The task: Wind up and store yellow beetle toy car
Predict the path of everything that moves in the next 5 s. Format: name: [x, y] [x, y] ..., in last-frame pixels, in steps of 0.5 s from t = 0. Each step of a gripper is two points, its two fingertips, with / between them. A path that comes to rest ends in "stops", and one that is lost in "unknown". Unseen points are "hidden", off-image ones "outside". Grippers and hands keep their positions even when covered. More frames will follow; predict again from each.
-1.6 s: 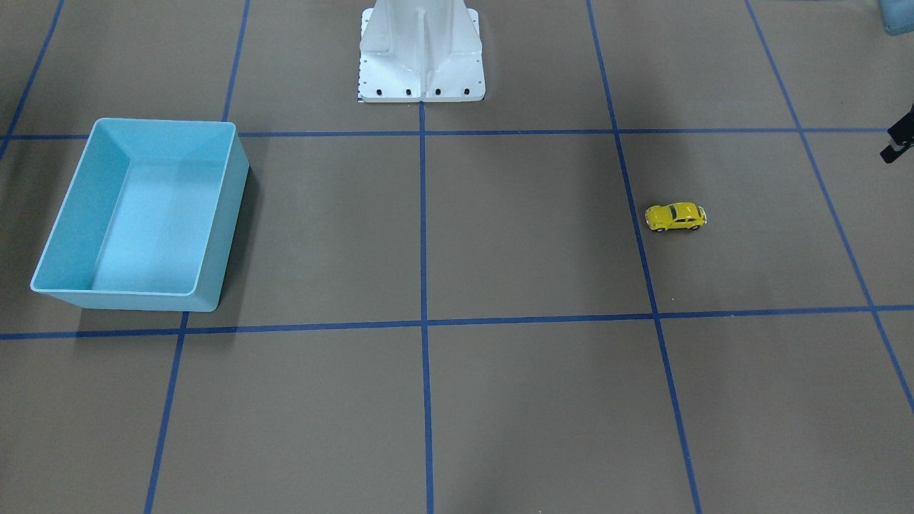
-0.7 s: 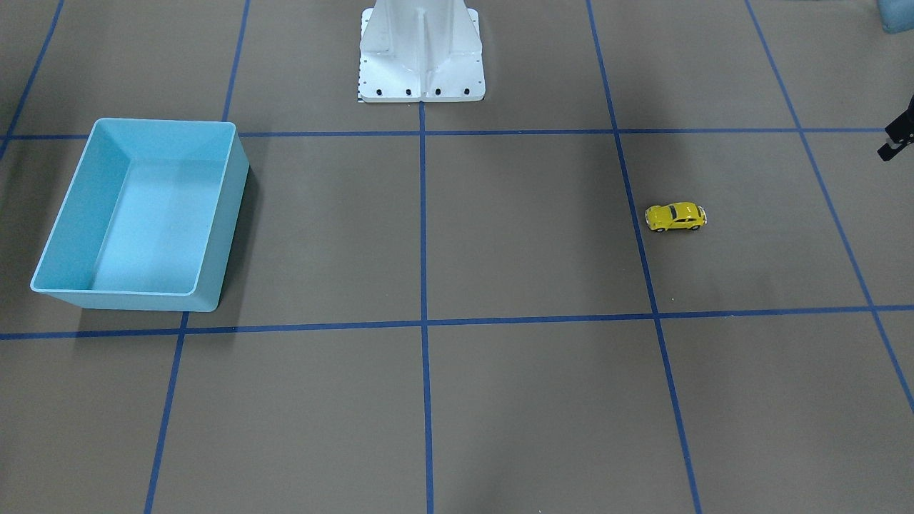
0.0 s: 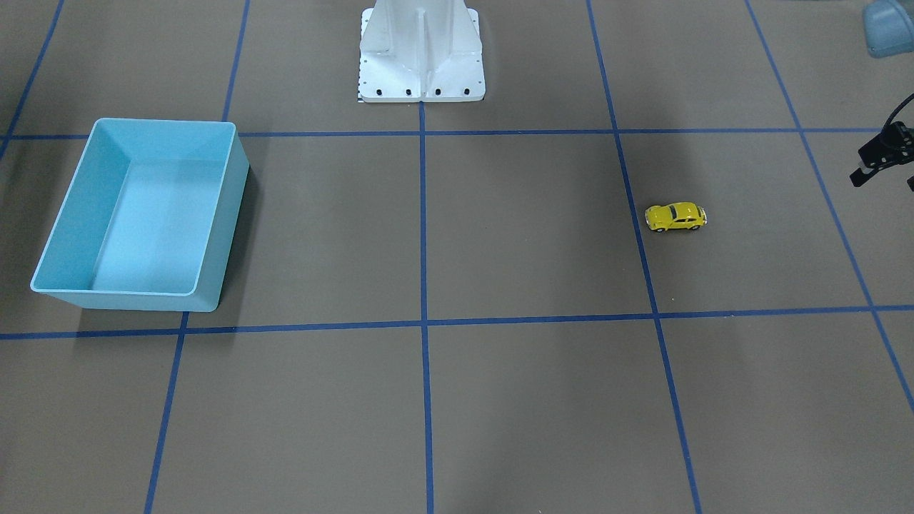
robot's left gripper: [909, 186]/[857, 181] [831, 204]/[778, 187] [714, 198]/[669, 170] [679, 190]/[641, 153] [673, 191]/[640, 151] [668, 197]/[639, 155] [661, 208]/[641, 166] [676, 201]/[658, 159] [703, 214]/[682, 173] [700, 232]/[680, 191] [686, 232]/[669, 191]

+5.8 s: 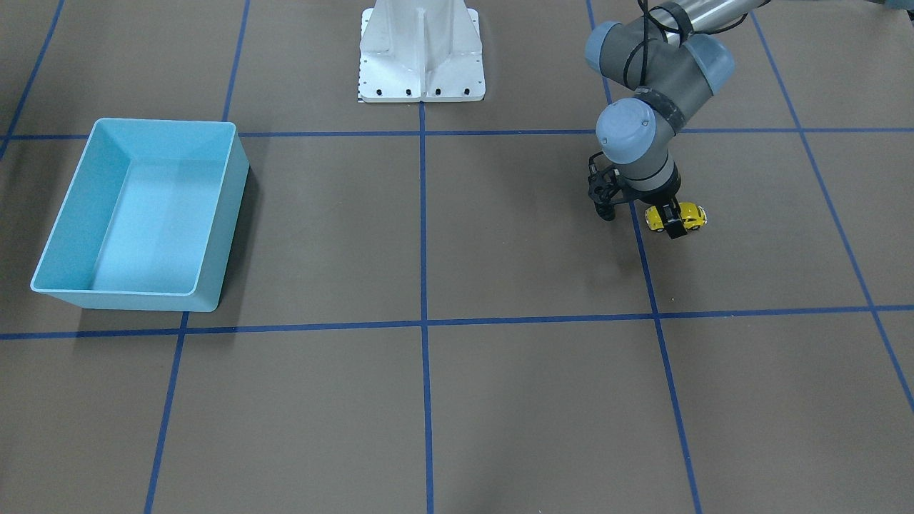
yellow beetle toy car: [676, 217] [676, 217] [676, 217] [676, 217] [676, 217] [676, 215] [676, 213] [678, 209] [681, 205] [688, 201] [697, 195]
robot's left gripper: [679, 229]/[665, 190] [682, 232]/[668, 193] [674, 232]/[661, 194] [669, 235]/[657, 198] [676, 235]/[663, 198] [673, 228]/[664, 204] [671, 222]/[664, 201] [674, 218]/[666, 197] [677, 215]/[670, 195] [686, 212]/[679, 192] [694, 207]/[687, 187]

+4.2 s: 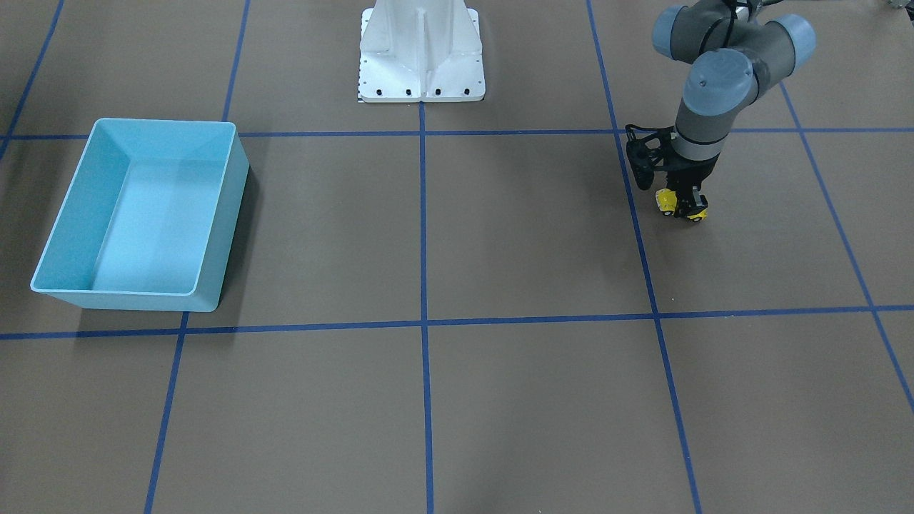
yellow beetle toy car: [681, 204] [691, 199] [700, 194] [706, 189] [710, 187] [715, 185] [720, 184] [725, 184] [729, 183] [734, 182] [738, 181]
robot's left gripper: [679, 215]/[672, 195] [690, 211]/[682, 191] [696, 205]/[689, 185] [702, 200]/[694, 180] [705, 198]/[698, 178] [710, 197]/[703, 177] [716, 196]/[709, 176] [720, 195]/[714, 175] [723, 194]/[717, 174] [728, 193]/[722, 173] [733, 194]/[726, 174]

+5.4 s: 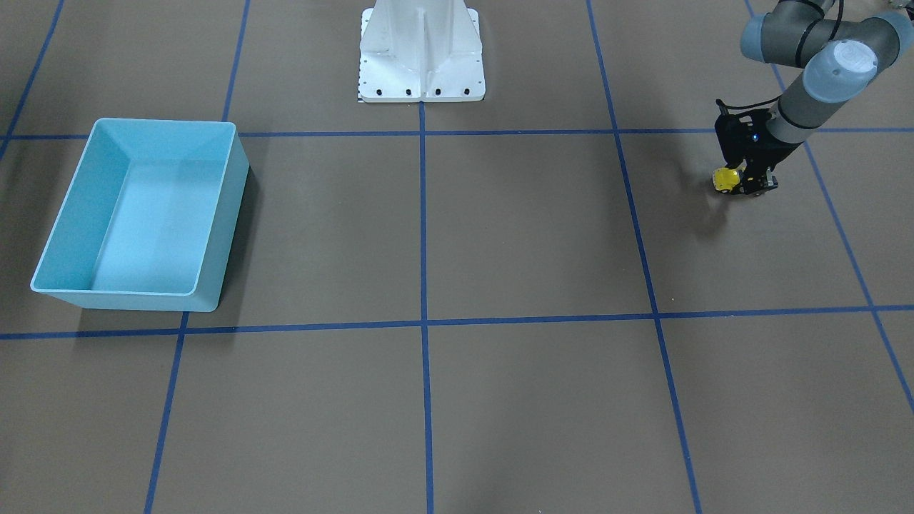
yellow beetle toy car: [741, 180] [745, 179] [749, 178] [751, 178] [754, 179] [733, 179] [588, 174] [443, 169] [324, 165] [299, 163] [283, 161]
robot's left gripper: [734, 193]/[728, 173] [737, 191]/[731, 171] [741, 191]/[735, 171] [743, 192]/[737, 171] [745, 192]/[739, 172] [753, 195]/[746, 170] [765, 201]/[754, 163] [770, 202]/[758, 164] [784, 201]/[768, 163] [783, 201]/[767, 163] [798, 202]/[774, 164]

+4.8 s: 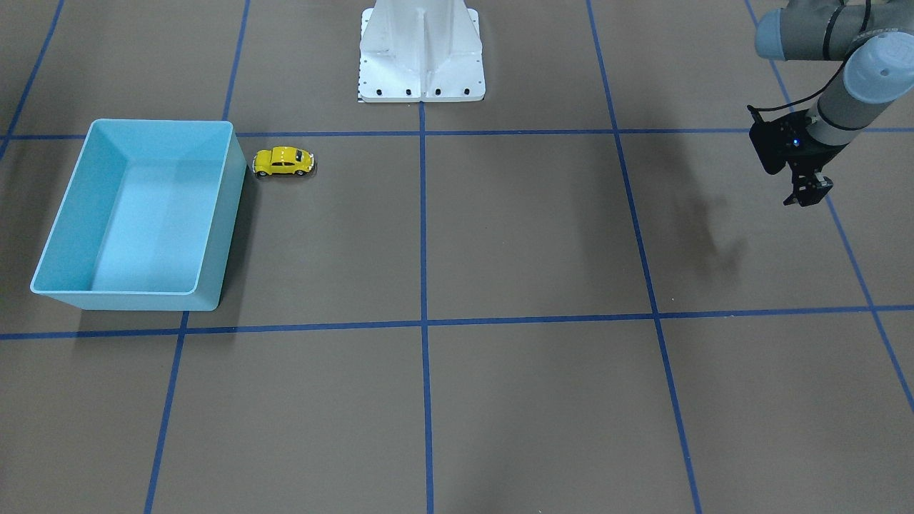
robot's left gripper: [786, 202]/[768, 163] [826, 206]/[788, 171] [860, 202]/[806, 177] [873, 189]/[815, 185] outside/[872, 182] outside outside outside outside outside outside
robot's right gripper: outside outside outside outside outside outside outside outside outside [9, 247]/outside [47, 240]/outside

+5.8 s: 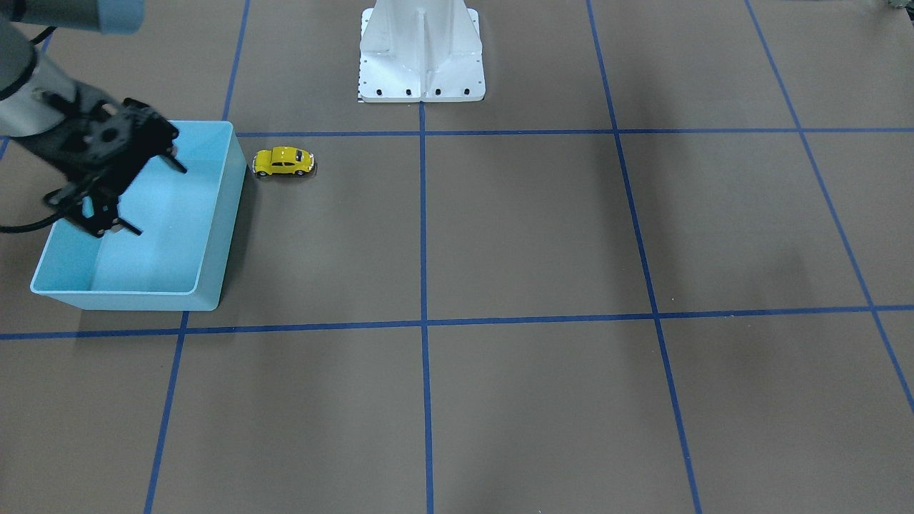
yellow beetle toy car: [283, 161] [283, 161] [283, 161] [283, 161] [283, 162] [284, 162] [284, 163] [284, 164] [274, 168] [255, 175] [235, 181]
robot's right gripper: [191, 174]/[152, 230] [275, 109]/[258, 162] [282, 114]/[270, 161] [277, 132]/[271, 173] [282, 135]/[279, 174] [282, 139]/[281, 177] [282, 148]/[281, 186] [289, 158]/[288, 195] [287, 165]/[287, 188] [272, 157]/[271, 177] [251, 172]/[246, 193]

